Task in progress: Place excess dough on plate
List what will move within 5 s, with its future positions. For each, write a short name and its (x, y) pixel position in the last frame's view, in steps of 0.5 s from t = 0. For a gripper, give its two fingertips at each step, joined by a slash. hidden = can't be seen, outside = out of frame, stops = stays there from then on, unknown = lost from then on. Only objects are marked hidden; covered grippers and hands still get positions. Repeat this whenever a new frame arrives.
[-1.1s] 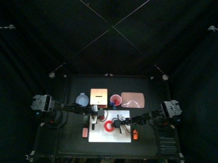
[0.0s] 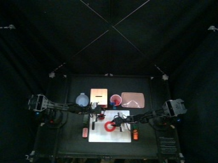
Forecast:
robot's left gripper: (105, 111)/(105, 118) (104, 113)/(103, 120) (103, 113)/(102, 121) (102, 113)/(102, 121) (103, 113)/(102, 121) (103, 113)/(102, 121) (102, 114)/(102, 121) (102, 115)/(101, 122) (98, 114)/(97, 121) stops
robot's right gripper: (111, 126)/(111, 121) (113, 124)/(112, 119) (116, 119)/(116, 114) (118, 118)/(118, 113) (118, 117)/(118, 112) (117, 121)/(118, 113) (113, 128)/(115, 121) (113, 126)/(117, 121) (110, 127)/(115, 121) stops

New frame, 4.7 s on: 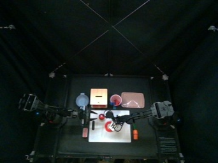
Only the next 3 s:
red dough ring: (110, 127) (110, 127) (110, 126) (116, 121) (123, 114) (128, 107) (134, 100)
robot's right gripper: (110, 127)/(114, 122) (110, 126)/(113, 122) (110, 125)/(113, 122) (114, 121)/(117, 117) (125, 112)/(128, 108) (131, 101)/(134, 98) (131, 100)/(135, 97)

